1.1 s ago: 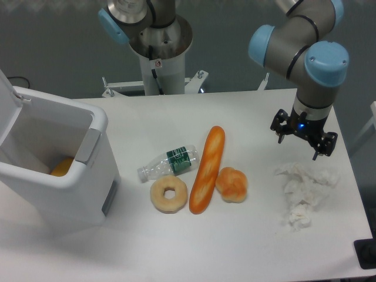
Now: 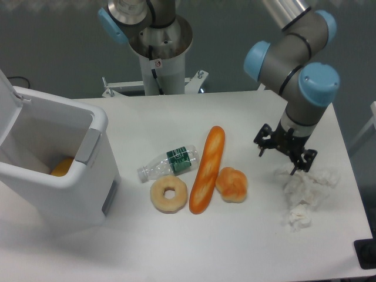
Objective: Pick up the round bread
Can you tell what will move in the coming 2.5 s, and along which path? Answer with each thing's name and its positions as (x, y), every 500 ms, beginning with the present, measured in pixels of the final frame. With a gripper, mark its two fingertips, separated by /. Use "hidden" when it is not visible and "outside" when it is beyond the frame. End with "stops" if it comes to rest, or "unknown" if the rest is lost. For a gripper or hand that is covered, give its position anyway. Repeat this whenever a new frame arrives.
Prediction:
round knotted bread roll: (231, 184) (231, 185) (230, 185) (229, 185) (235, 187) (261, 186)
black robot gripper: (260, 156)/(292, 175) (248, 161)/(274, 177) (235, 167)/(255, 180) (228, 173)/(239, 181) (237, 177)/(243, 181) (263, 176)/(268, 179)

